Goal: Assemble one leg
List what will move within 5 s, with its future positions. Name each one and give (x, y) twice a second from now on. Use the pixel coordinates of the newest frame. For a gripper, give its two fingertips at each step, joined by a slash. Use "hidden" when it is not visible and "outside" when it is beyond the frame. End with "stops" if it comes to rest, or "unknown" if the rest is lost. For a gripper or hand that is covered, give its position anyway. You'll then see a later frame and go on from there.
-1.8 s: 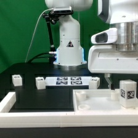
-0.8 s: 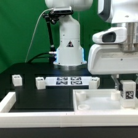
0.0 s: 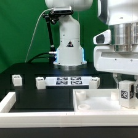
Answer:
gripper: (124, 89)/(134, 91) (127, 89)/(133, 92) (124, 88)/(136, 93) (117, 89)/outside (115, 90)/outside (115, 91)/outside (122, 90)/(133, 91) (123, 90)/(131, 92) (125, 90)/(131, 93) (119, 89)/(137, 94) (115, 90)/outside

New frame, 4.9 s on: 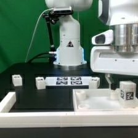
gripper: (116, 90)/outside (113, 91)/outside (117, 91)/(136, 91) (120, 91)/(132, 91) (122, 91)/(132, 92) (123, 90)/(130, 93) (126, 90)/(128, 93) (123, 89)/(130, 94) (118, 89)/(137, 93) (114, 90)/outside (118, 90)/(136, 91)

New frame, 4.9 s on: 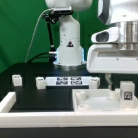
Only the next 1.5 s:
white table leg with markers: (127, 95) (124, 95) (117, 95) (118, 95)
white square tabletop: (106, 102) (104, 101) (98, 100) (98, 101)
gripper: (114, 90)/outside (119, 90)/(131, 91) (111, 90)/(123, 92) (107, 90)/(127, 92)

